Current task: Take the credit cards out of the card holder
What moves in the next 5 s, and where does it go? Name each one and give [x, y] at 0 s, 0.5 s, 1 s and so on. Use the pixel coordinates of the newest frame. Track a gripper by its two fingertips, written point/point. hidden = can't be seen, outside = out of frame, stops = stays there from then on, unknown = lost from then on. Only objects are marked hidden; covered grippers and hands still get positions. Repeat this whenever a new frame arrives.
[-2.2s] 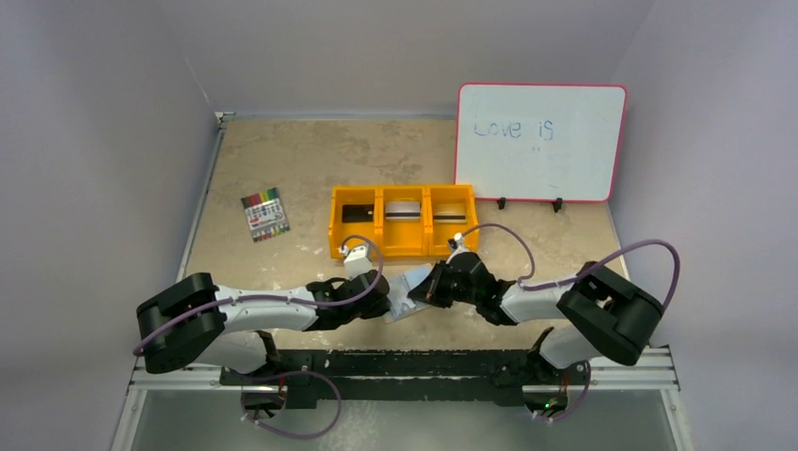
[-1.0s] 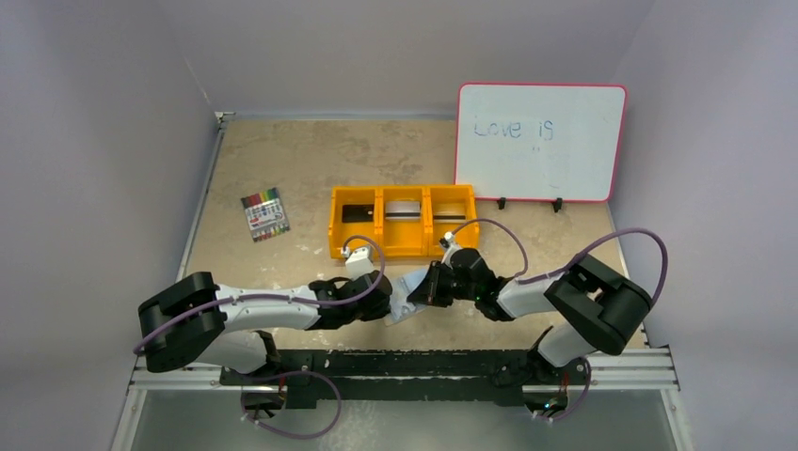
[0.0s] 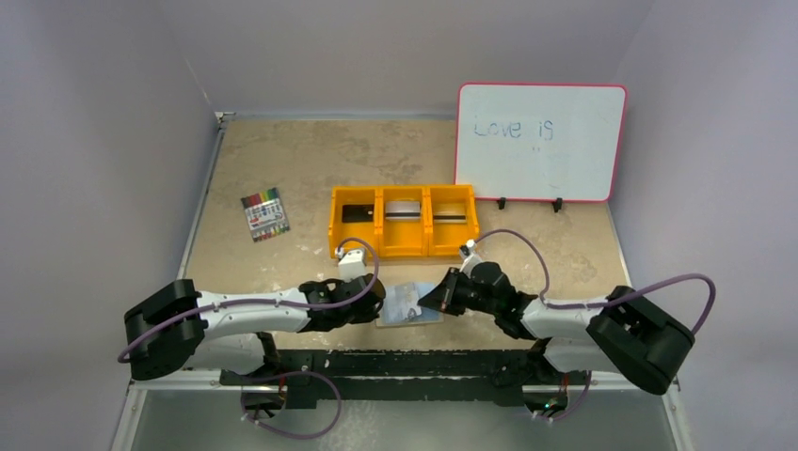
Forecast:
silver credit card: [405, 301] [407, 302] [410, 303] [412, 303] [414, 303] [414, 302] [414, 298] [417, 294] [418, 288] [414, 291] [421, 276]
robot's left gripper: [373, 309]/[375, 309] [385, 294]/[393, 293] [392, 300]/[400, 300] [402, 305]/[404, 305] [405, 305]/[406, 305] [401, 305]/[403, 305] [389, 303]/[391, 303] [384, 296]/[389, 296] [374, 297]/[386, 295] [375, 302]/[388, 301] [368, 298]/[382, 296]
robot's right gripper: [418, 302]/[418, 302] [422, 310]/[422, 310] [420, 303]/[423, 305] [416, 303]/[420, 305] [415, 299]/[420, 302] [416, 301]/[416, 301] [418, 297]/[418, 297] [420, 289]/[420, 289] [420, 287]/[420, 287] [415, 290]/[415, 290] [424, 269]/[424, 269]

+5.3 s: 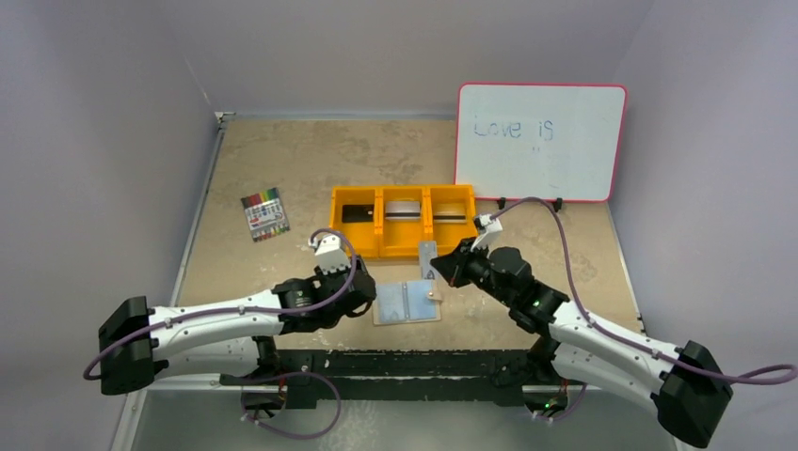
silver credit card: [429, 260] [422, 231] [399, 211] hidden hidden hidden hidden hidden hidden [401, 213] [401, 213]
robot's left gripper: [353, 285]/[372, 280] [328, 288]/[356, 278] [318, 291]/[348, 281] stops
robot's right gripper: [432, 260]/[432, 260] [429, 227]/[429, 227] [411, 213]/[411, 213] [404, 210]/[404, 210] [398, 200]/[398, 200] [397, 202]/[397, 202] [398, 203]/[398, 201] [398, 206]/[399, 195] [399, 195]/[403, 181] [389, 190]/[389, 190] [395, 222]/[395, 222]

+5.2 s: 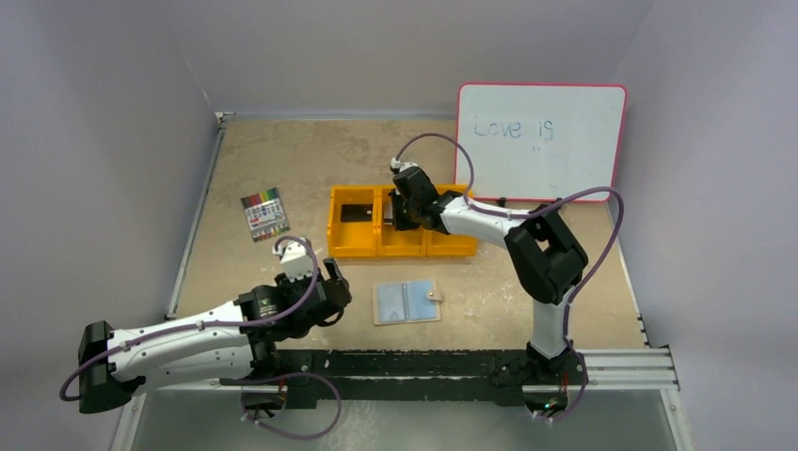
robot's left gripper: [315, 292]/[346, 283] [314, 292]/[344, 283] [314, 292]/[344, 282] [314, 292]/[344, 282] [316, 292]/[346, 283] [315, 287]/[345, 276] [307, 284]/[335, 269] stops
robot's right gripper: [394, 223]/[394, 223] [395, 225]/[395, 225] [396, 230]/[396, 230] [399, 218]/[399, 218] [398, 218]/[403, 217] [382, 269]/[398, 263] [376, 311]/[395, 304] [377, 309]/[394, 303] [378, 309]/[396, 304] [382, 308]/[393, 305] [387, 304]/[387, 304]

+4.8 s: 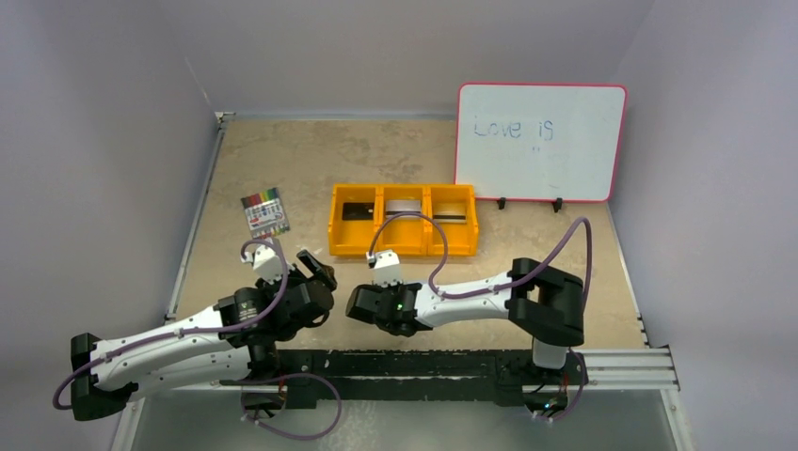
beige card holder with blue sleeves: hidden [414, 301] [430, 301] [442, 306] [439, 307] [403, 301] [385, 300] [393, 309] stops
pale printed credit card: hidden hidden [415, 301] [427, 306] [425, 303] [390, 296] [371, 301] [379, 313] stops
robot's left gripper: [304, 284]/[331, 269] [307, 286]/[334, 270] [313, 286]/[340, 271] [314, 285]/[342, 271] [315, 285]/[343, 271] [313, 285]/[340, 271] [309, 285]/[336, 270] [321, 286]/[350, 274] [328, 288]/[357, 278] [329, 288]/[358, 278] [350, 295]/[373, 289]
robot's right gripper: [387, 305]/[387, 305] [400, 300]/[400, 300] [421, 301]/[421, 301] [439, 305]/[439, 305] [453, 305]/[453, 305] [406, 294]/[406, 294] [390, 298]/[390, 298] [411, 306]/[413, 307] [413, 291]/[420, 293] [394, 292]/[400, 292] [392, 303]/[397, 303]

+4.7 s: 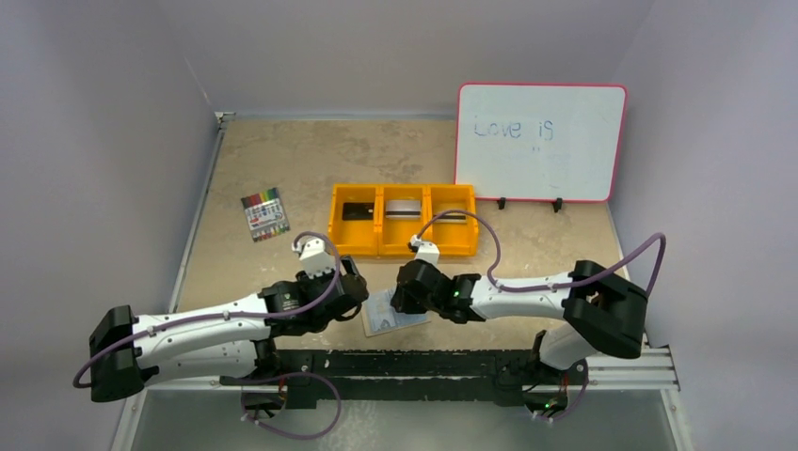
robot's left gripper: [336, 290]/[363, 281] [362, 301]/[383, 296] [367, 309]/[378, 307] [374, 303]/[376, 303] [374, 302]/[376, 301] [370, 303]/[372, 303] [369, 304]/[371, 303] [368, 304]/[369, 303] [361, 306]/[363, 305] [359, 305]/[365, 303] [366, 300]/[373, 300]

